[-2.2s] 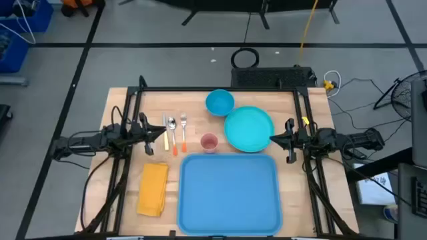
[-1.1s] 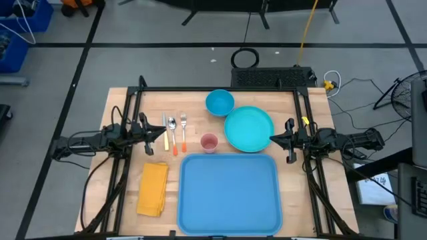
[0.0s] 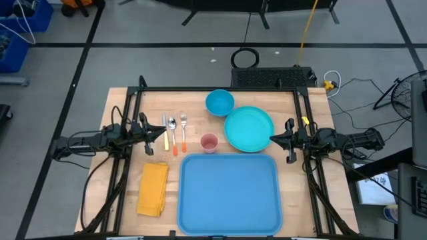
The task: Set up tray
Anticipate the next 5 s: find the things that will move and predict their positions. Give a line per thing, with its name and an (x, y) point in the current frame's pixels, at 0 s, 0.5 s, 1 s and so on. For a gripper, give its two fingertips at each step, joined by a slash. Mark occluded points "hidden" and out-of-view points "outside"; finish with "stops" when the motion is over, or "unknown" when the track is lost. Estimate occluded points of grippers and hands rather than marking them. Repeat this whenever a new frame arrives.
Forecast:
robot's right gripper: (269, 140)/(269, 140) (269, 140)/(269, 140) (269, 140)/(269, 140) (269, 140)/(269, 140) (269, 140)/(269, 140) (270, 139)/(270, 139) (274, 122)/(274, 122) (271, 101)/(271, 101) (265, 102)/(269, 99) (262, 113)/(270, 107) (263, 118)/(270, 113)

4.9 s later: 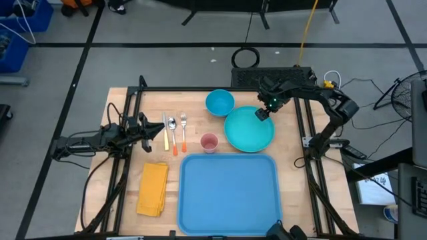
teal plate: (249, 129) (251, 127) (250, 127) (256, 132) (257, 160) (254, 184) (251, 196) stops
robot's left gripper: (164, 124)/(165, 126) (164, 124)/(165, 126) (164, 124)/(165, 126) (164, 124)/(165, 126) (164, 124)/(165, 126) (165, 124)/(165, 126) (165, 125)/(165, 126) (165, 125)/(165, 127) (165, 125)/(165, 127) (164, 123)/(164, 125) (197, 104)/(197, 104)
robot's right gripper: (263, 117)/(270, 111) (265, 115)/(266, 114) (266, 112)/(266, 112) (272, 108)/(272, 108) (267, 137)/(267, 137) (257, 158)/(257, 158) (251, 167)/(251, 167) (252, 167)/(252, 164) (249, 157)/(248, 154) (258, 135)/(258, 135) (259, 132)/(259, 132)

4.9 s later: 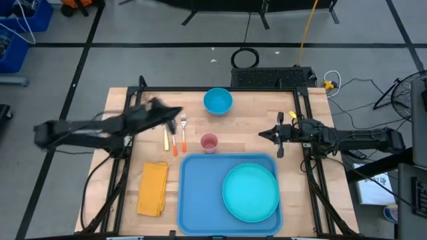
blue bowl: (218, 101) (218, 101) (218, 101) (218, 101) (216, 99) (226, 99) (243, 145) (250, 173) (251, 184) (252, 188) (252, 190)
robot's left gripper: (185, 107)/(185, 107) (221, 105)/(223, 111) (223, 96)/(228, 110) (223, 100)/(228, 113) (224, 104)/(226, 109) (230, 111)/(230, 111) (236, 164)/(236, 164) (245, 191)/(245, 192) (247, 201)/(247, 201) (245, 205)/(245, 205) (246, 209)/(246, 209)

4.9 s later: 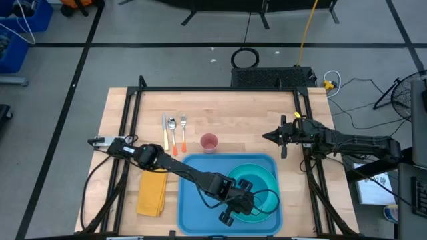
robot's left gripper: (246, 209)/(246, 209) (246, 207)/(245, 210) (251, 199)/(247, 208) (207, 168)/(206, 171) (186, 148)/(186, 148) (173, 141)/(173, 141) (170, 127)/(170, 127) stops
robot's right gripper: (263, 135)/(263, 135) (262, 136)/(262, 136) (262, 136)/(262, 136) (262, 136)/(262, 136) (262, 135)/(262, 135) (260, 133)/(260, 133) (235, 120)/(235, 120) (212, 125)/(212, 120) (209, 140)/(207, 127) (210, 141)/(209, 129) (211, 143)/(210, 134)

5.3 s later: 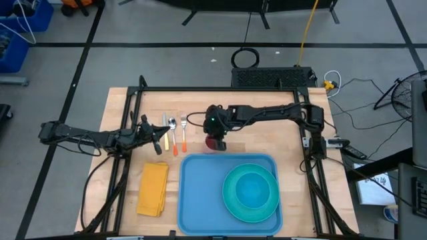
pink cup: (211, 143) (214, 144) (214, 158) (214, 165) (218, 166) stops
robot's right gripper: (207, 138)/(207, 137) (212, 133)/(212, 133) (209, 158)/(209, 158) (214, 159)/(214, 159) (217, 160)/(217, 160) (217, 162)/(217, 161) (216, 164)/(216, 160) (216, 150)/(215, 145) (248, 132)/(248, 132) (256, 138)/(256, 138) (261, 140)/(261, 140)

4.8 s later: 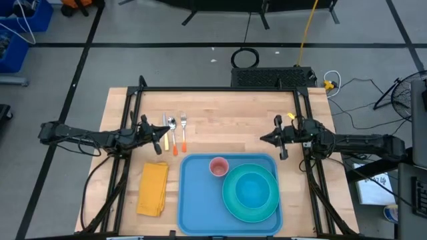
robot's left gripper: (170, 127)/(170, 128) (169, 133)/(169, 133) (147, 148)/(148, 149) (147, 152)/(152, 161) (146, 155)/(152, 168) (145, 155)/(152, 168) (143, 153)/(155, 162) (138, 164)/(152, 169) (138, 166)/(152, 172) (143, 164)/(156, 170) (150, 166)/(154, 168)

